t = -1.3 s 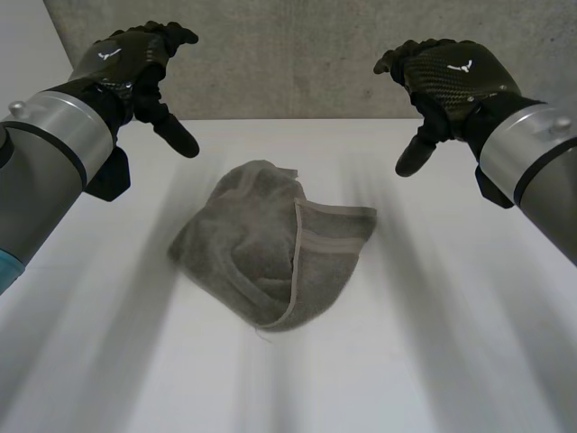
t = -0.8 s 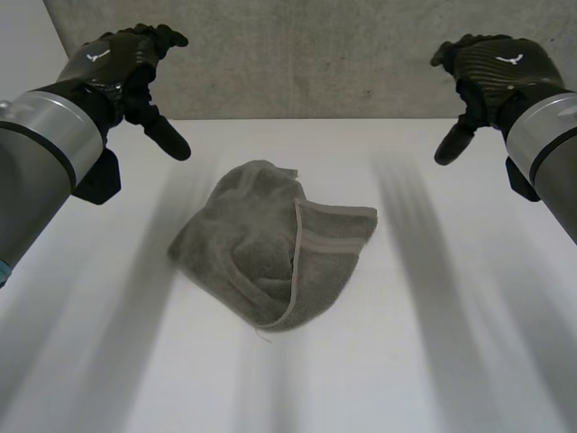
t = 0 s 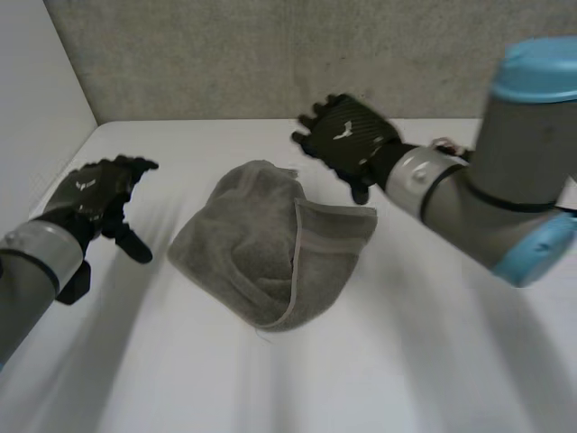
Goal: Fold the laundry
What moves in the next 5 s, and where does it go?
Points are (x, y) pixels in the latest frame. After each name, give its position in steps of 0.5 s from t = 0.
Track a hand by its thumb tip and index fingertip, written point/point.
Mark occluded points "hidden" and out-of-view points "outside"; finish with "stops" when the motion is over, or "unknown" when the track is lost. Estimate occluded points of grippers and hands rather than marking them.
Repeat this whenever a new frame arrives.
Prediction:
gray towel: (270, 245) (269, 245) (269, 245) (270, 242) (283, 223) (316, 202) (354, 208) (392, 214) (388, 215) (373, 215) (353, 216)
left hand: (147, 258)/(156, 166) (143, 276)/(153, 184) (151, 280)/(161, 187) (156, 283)/(167, 190) (173, 295)/(189, 204) (200, 303)/(221, 223) (204, 277)/(218, 226) (207, 251)/(216, 229) (205, 211)/(214, 194) (202, 168)/(212, 151) (197, 211)/(205, 189)
right hand: (360, 200)/(295, 137) (315, 224)/(288, 201) (325, 229)/(291, 194) (331, 216)/(302, 185) (351, 163)/(331, 143) (405, 118)/(382, 92) (464, 117)/(445, 96) (523, 116)/(508, 99) (511, 117)/(495, 102) (481, 120)/(463, 105) (484, 170)/(467, 155)

